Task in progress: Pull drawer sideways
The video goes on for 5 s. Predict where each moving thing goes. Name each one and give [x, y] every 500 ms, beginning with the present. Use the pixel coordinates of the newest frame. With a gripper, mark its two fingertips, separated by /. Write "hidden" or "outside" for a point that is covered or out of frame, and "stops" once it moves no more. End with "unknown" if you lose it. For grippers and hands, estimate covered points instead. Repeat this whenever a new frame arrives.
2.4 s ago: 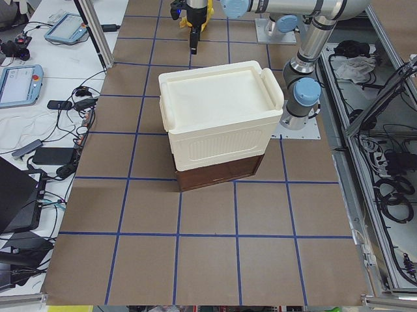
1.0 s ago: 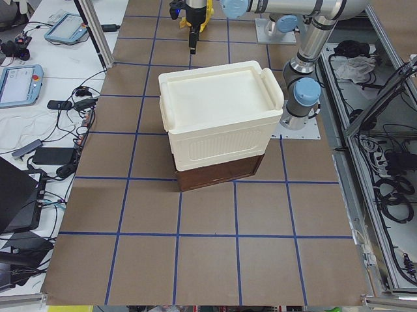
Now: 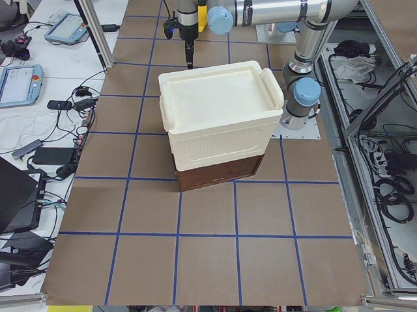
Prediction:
black two-finger gripper: [190, 68]/[190, 64] [191, 79]/[191, 75] [189, 89]/[189, 85] [188, 98]/[188, 93] [191, 102]/[191, 98] [192, 103]/[192, 99] [193, 104]/[193, 99] [194, 104]/[194, 99] [194, 103]/[194, 99] stops

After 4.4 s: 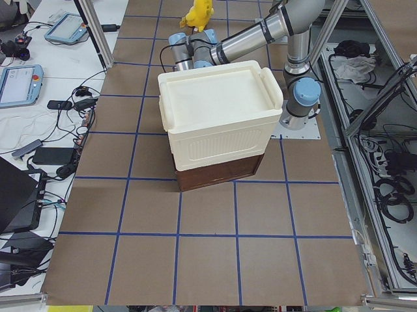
black two-finger gripper: [194, 101]/[194, 99] [193, 100]/[193, 98] [192, 99]/[192, 97] [191, 97]/[191, 95] [190, 95]/[190, 93] [190, 95]/[190, 92] [190, 96]/[190, 92] [190, 97]/[190, 93] [189, 97]/[189, 93] [188, 95]/[188, 91] [187, 93]/[187, 90]

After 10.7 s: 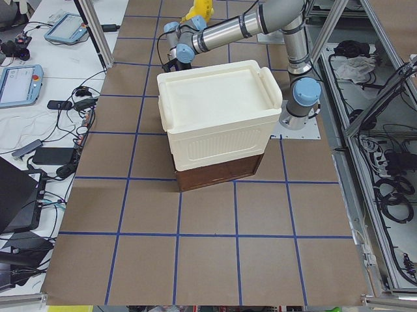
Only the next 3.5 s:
black two-finger gripper: [186, 88]/[186, 86] [186, 88]/[186, 85] [186, 88]/[186, 84] [186, 88]/[186, 83] [185, 72]/[183, 67] [183, 56]/[182, 52] [183, 49]/[183, 45] [186, 52]/[185, 48]

